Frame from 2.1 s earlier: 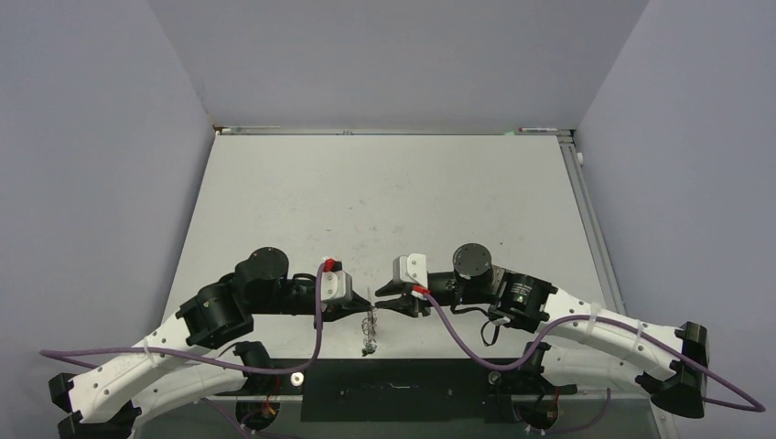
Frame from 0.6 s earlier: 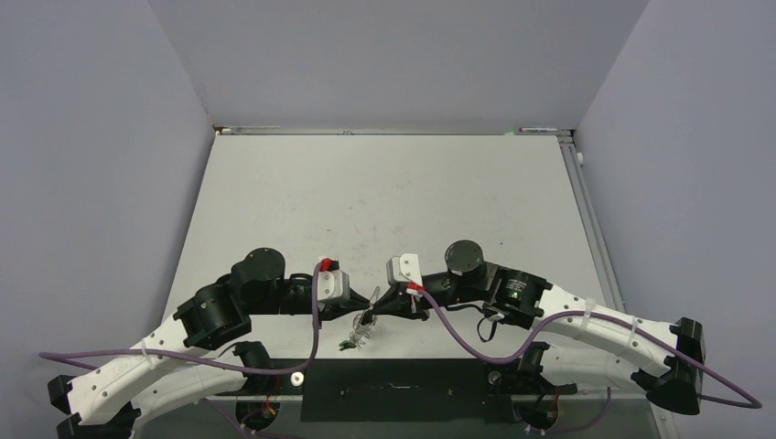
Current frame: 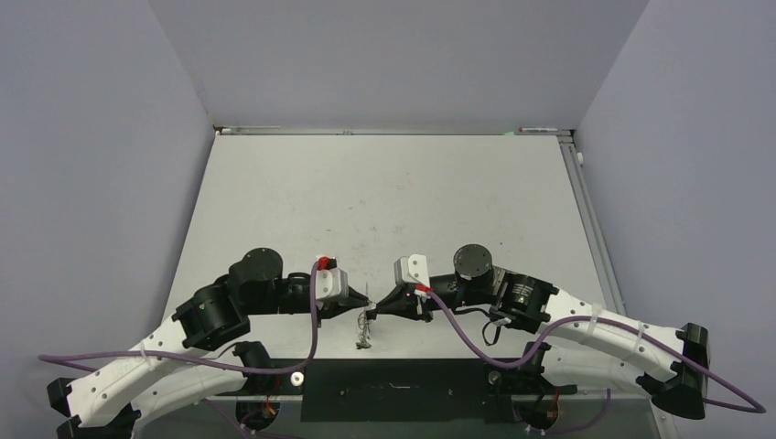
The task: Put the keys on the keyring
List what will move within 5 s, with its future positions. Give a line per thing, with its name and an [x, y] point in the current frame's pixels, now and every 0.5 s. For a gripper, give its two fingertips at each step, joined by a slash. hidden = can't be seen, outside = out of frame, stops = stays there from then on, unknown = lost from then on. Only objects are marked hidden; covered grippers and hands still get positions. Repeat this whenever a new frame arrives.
robot's left gripper: [369, 302]/[369, 302] [366, 300]/[366, 300] [366, 299]/[366, 299] [366, 299]/[366, 299] [366, 299]/[366, 299] [366, 298]/[366, 298] [366, 298]/[366, 299] [355, 280]/[359, 302] [354, 268]/[360, 290] [359, 275]/[363, 295] [369, 281]/[371, 297]
robot's right gripper: [376, 309]/[376, 309] [375, 308]/[375, 307] [375, 315]/[375, 290] [371, 301]/[372, 286] [366, 299]/[366, 289] [365, 298]/[365, 295] [366, 298]/[366, 297] [368, 292]/[368, 291] [374, 289]/[374, 288] [376, 297]/[376, 296] [377, 297]/[377, 296]

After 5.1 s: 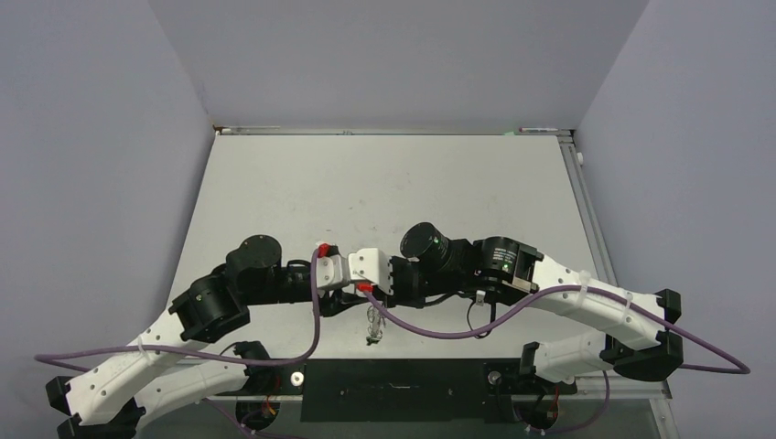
robot's right gripper: [378, 297]/[378, 296] [381, 292]/[381, 291] [380, 293]/[380, 292] [379, 294]/[379, 293] [376, 297]/[376, 296] [376, 294]/[376, 293] [383, 296]/[384, 277] [375, 301]/[378, 286] [371, 294]/[373, 286] [372, 291]/[374, 284] [371, 295]/[375, 279]

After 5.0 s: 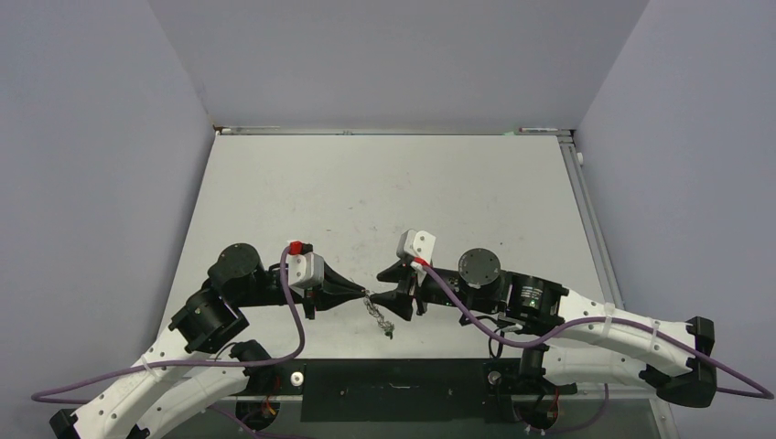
large metal keyring with keys: [373, 308] [365, 310] [362, 310] [360, 310] stops
robot's right gripper: [371, 295]/[376, 279] [371, 292]/[375, 279] [370, 293]/[370, 293] [366, 298]/[366, 297] [361, 305]/[363, 290] [374, 300]/[376, 283] [364, 292]/[365, 283] [360, 295]/[361, 286] [360, 297]/[360, 290] [358, 296]/[359, 293] [354, 295]/[355, 294]

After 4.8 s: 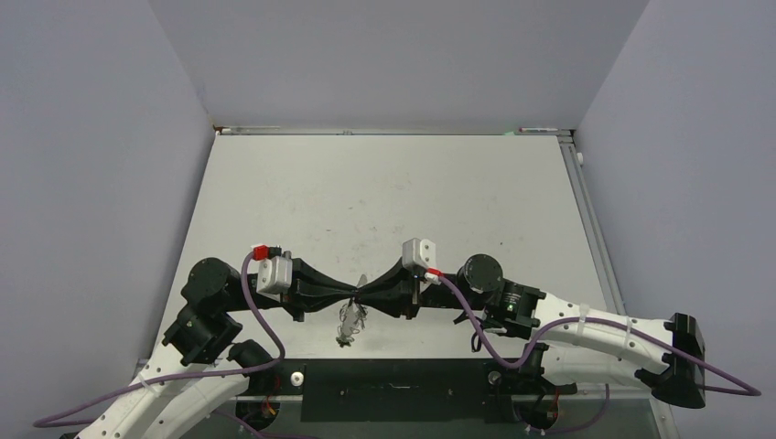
large metal keyring with keys: [354, 310] [359, 304] [374, 295] [388, 297] [373, 312] [374, 317] [376, 321] [369, 320] [373, 316] [368, 311] [361, 314]
robot's left gripper: [357, 291]/[357, 291] [357, 290]/[357, 291] [354, 277]/[356, 300] [357, 276]/[359, 295] [364, 285]/[365, 297] [369, 293]/[368, 302] [373, 298]/[372, 306] [374, 302]/[374, 306] [373, 303]/[373, 303] [365, 297]/[365, 297] [362, 295]/[362, 295]
robot's right gripper: [355, 296]/[355, 293] [356, 293]/[356, 293] [371, 281]/[371, 281] [390, 289]/[390, 289] [384, 299]/[384, 299] [378, 310]/[378, 309] [378, 309]/[378, 308] [376, 308]/[376, 308] [376, 307]/[376, 307] [378, 308]/[381, 285] [374, 306]/[378, 290]

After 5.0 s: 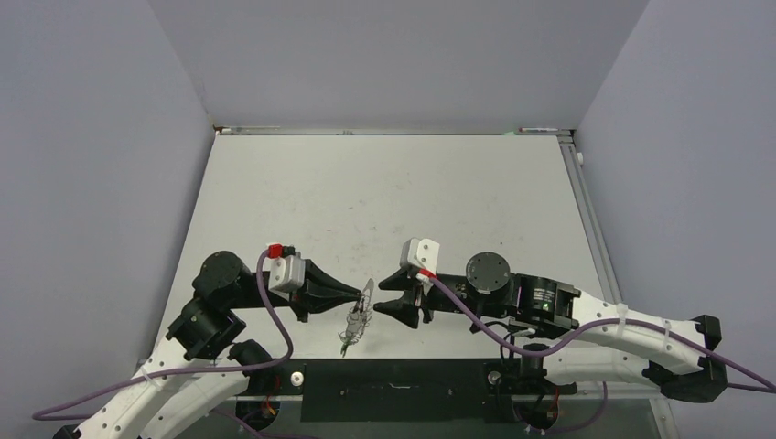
large metal keyring with keys: [360, 314] [363, 312] [362, 312] [360, 312] [362, 311] [364, 313] [363, 312] [359, 311] [360, 309] [361, 316] [371, 342]
robot's left gripper: [361, 295]/[361, 295] [361, 295]/[361, 295] [361, 295]/[361, 295] [361, 295]/[361, 295] [361, 294]/[361, 294] [361, 295]/[361, 295] [360, 295]/[360, 295] [361, 295]/[361, 295] [361, 293]/[361, 293] [361, 290]/[361, 290] [354, 271]/[357, 294]
robot's right gripper: [374, 303]/[378, 288] [366, 301]/[368, 287] [366, 299]/[367, 286] [367, 295]/[368, 289] [367, 297]/[367, 297] [367, 299]/[367, 298] [359, 296]/[359, 296] [365, 291]/[365, 291] stops

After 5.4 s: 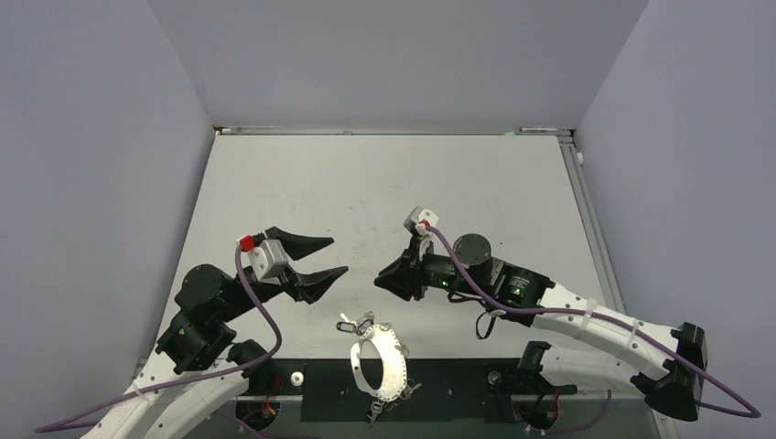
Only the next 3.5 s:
large metal keyring with keys: [378, 363] [378, 363] [378, 363] [380, 358] [388, 311] [409, 264] [415, 253] [416, 253]
robot's left gripper: [335, 242]/[347, 264] [300, 216]/[332, 241] [294, 216]/[328, 238] [294, 216]/[328, 238] [294, 216]/[329, 238] [294, 216]/[329, 237] [291, 214]/[327, 232] [278, 212]/[316, 228]
robot's right gripper: [374, 281]/[377, 276] [378, 333]/[401, 317] [370, 349]/[393, 330] [376, 341]/[395, 326] [393, 280]/[412, 271] [425, 240]/[451, 234] [425, 192]/[458, 186] [472, 223]/[501, 223]

